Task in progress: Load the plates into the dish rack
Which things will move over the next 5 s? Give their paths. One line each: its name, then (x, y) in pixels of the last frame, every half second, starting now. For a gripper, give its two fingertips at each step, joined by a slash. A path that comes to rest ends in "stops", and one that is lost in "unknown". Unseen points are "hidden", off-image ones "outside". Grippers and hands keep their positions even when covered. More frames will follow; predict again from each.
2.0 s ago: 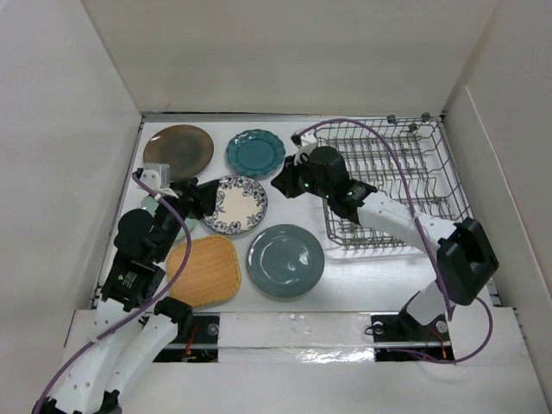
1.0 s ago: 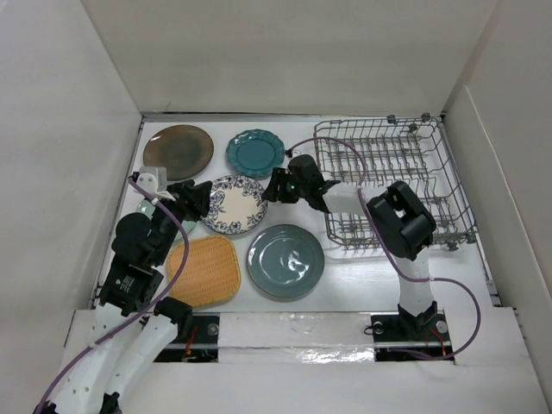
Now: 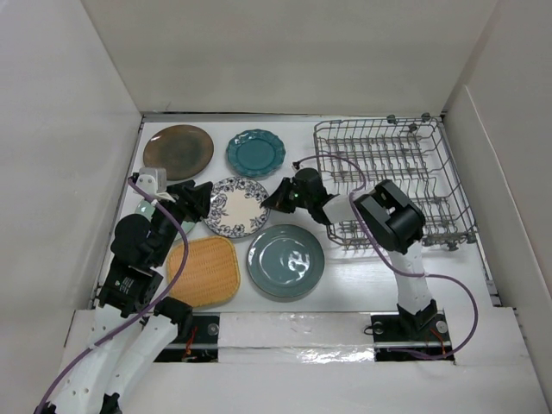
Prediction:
blue floral patterned plate: (236, 207) (238, 197) (336, 123) (437, 136) (440, 152) (437, 165) (428, 168) stops
robot's left gripper: (194, 180)/(210, 182) (193, 180)/(210, 182) (191, 182)/(205, 184) (180, 191)/(193, 194) (180, 194)/(193, 198) (181, 195)/(194, 200) (181, 196)/(194, 200) (181, 196)/(194, 200) (183, 195)/(196, 199) (192, 194)/(194, 194) (185, 191)/(199, 194)
robot's right gripper: (262, 204)/(263, 204) (265, 190)/(265, 190) (362, 130)/(363, 130) (459, 142)/(460, 142) (469, 149)/(470, 149) (464, 156)/(465, 156) (452, 161)/(454, 161) (441, 154)/(459, 156) (419, 105)/(427, 107) (273, 130)/(284, 134) (252, 164)/(266, 178)

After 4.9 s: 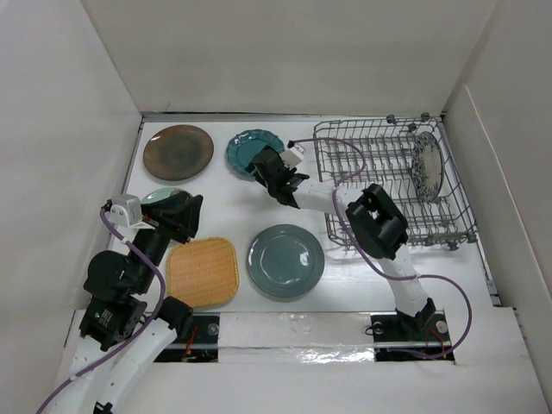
teal scalloped plate: (255, 153) (255, 153) (255, 153) (255, 153) (253, 156) (252, 160) (254, 166) (257, 167) (256, 167) (326, 129) (400, 134)
robot's right gripper: (252, 163)/(268, 175) (254, 171)/(262, 184) (255, 169)/(258, 180) (258, 173)/(259, 176) (258, 173)/(259, 174) (259, 175)/(260, 175) (270, 171)/(271, 171) (280, 165)/(281, 165) (277, 158)/(277, 158) (354, 120)/(354, 120) (430, 115)/(431, 115)

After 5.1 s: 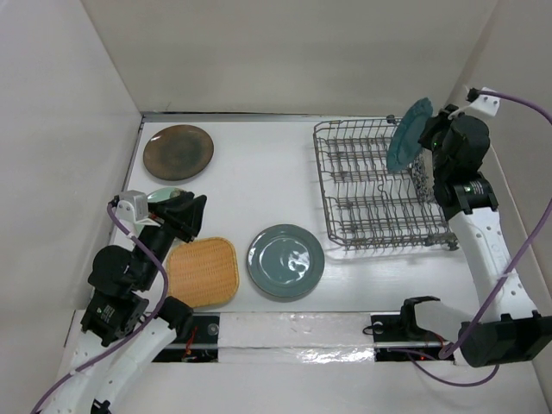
teal scalloped plate: (410, 135) (411, 158) (418, 165) (414, 167) (412, 169) (413, 169) (417, 173) stops
robot's left gripper: (193, 192)/(204, 194) (194, 193)/(206, 196) (195, 194)/(206, 197) (196, 194)/(207, 197) (196, 194)/(207, 198) (197, 195)/(208, 198) (198, 194)/(209, 198) (202, 193)/(213, 196) (204, 191)/(216, 194) stops
robot's right gripper: (429, 117)/(430, 117) (431, 136)/(432, 136) (433, 137)/(433, 137) (426, 140)/(427, 140) (419, 142)/(420, 142) (420, 142)/(421, 143) (423, 153)/(435, 158) (420, 139)/(445, 150) (356, 134)/(357, 134) (309, 153)/(327, 154) (320, 159)/(326, 160)

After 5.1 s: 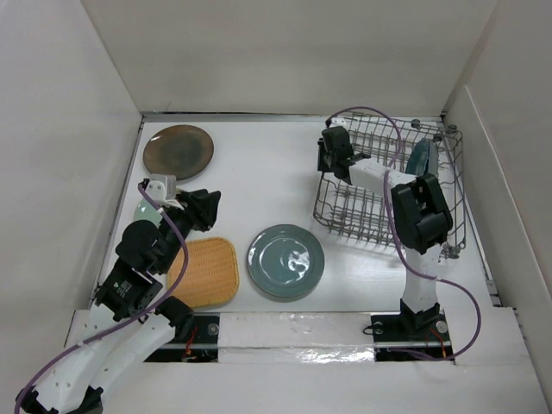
light green flower plate: (166, 214) (166, 214) (166, 214) (166, 214) (166, 214) (165, 214) (167, 212) (202, 193) (326, 130) (388, 142) (404, 160)
robot's left gripper: (207, 190)/(219, 191) (208, 190)/(220, 191) (209, 190)/(220, 191) (198, 188)/(202, 188) (197, 188)/(204, 188) (196, 189)/(204, 190) (193, 190)/(201, 191) (192, 190)/(201, 190) (195, 190)/(204, 191) (199, 191)/(207, 192) (196, 194)/(205, 195)
robot's right gripper: (321, 163)/(326, 163) (324, 175)/(329, 174) (315, 168)/(333, 164) (238, 195)/(243, 194) (194, 210)/(207, 209) (182, 213)/(192, 214) (189, 217)/(189, 217) (216, 182)/(216, 182) (350, 134)/(350, 134) (412, 143)/(412, 143) (428, 156)/(428, 156)

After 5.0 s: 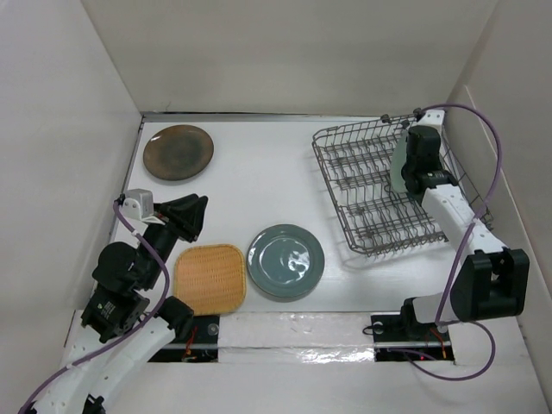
large gray-green plate: (285, 260) (285, 260) (285, 260) (285, 260) (285, 260) (285, 260) (284, 259) (275, 250) (281, 241) (296, 212) (339, 154)
robot's right gripper: (428, 156)/(428, 156) (419, 160)/(419, 160) (409, 165)/(426, 168) (369, 142)/(369, 142) (271, 270)/(272, 270) (303, 294)/(320, 301) (304, 277)/(315, 289) (289, 273)/(291, 276) (295, 261)/(297, 263) (310, 214)/(311, 214) (368, 138)/(369, 138)

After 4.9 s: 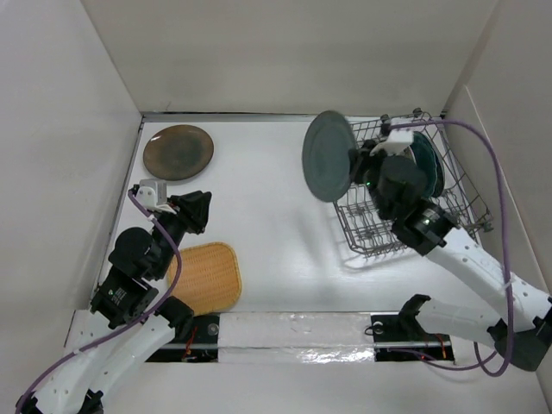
large gray-green plate: (329, 156) (400, 141) (386, 158) (391, 164) (387, 172) stops
orange woven square plate: (204, 279) (204, 279) (204, 279) (204, 279) (204, 279) (204, 279) (204, 279) (204, 279) (204, 279) (227, 244) (310, 141)
robot's right gripper: (352, 148)/(353, 148) (417, 128)/(418, 128) (402, 142)/(403, 142) (405, 147)/(406, 147) (399, 156)/(400, 156) (396, 158)/(415, 162) (380, 145)/(380, 145) (250, 239)/(262, 235) (226, 276)/(235, 275) (232, 263)/(233, 263) (322, 141)/(324, 141)

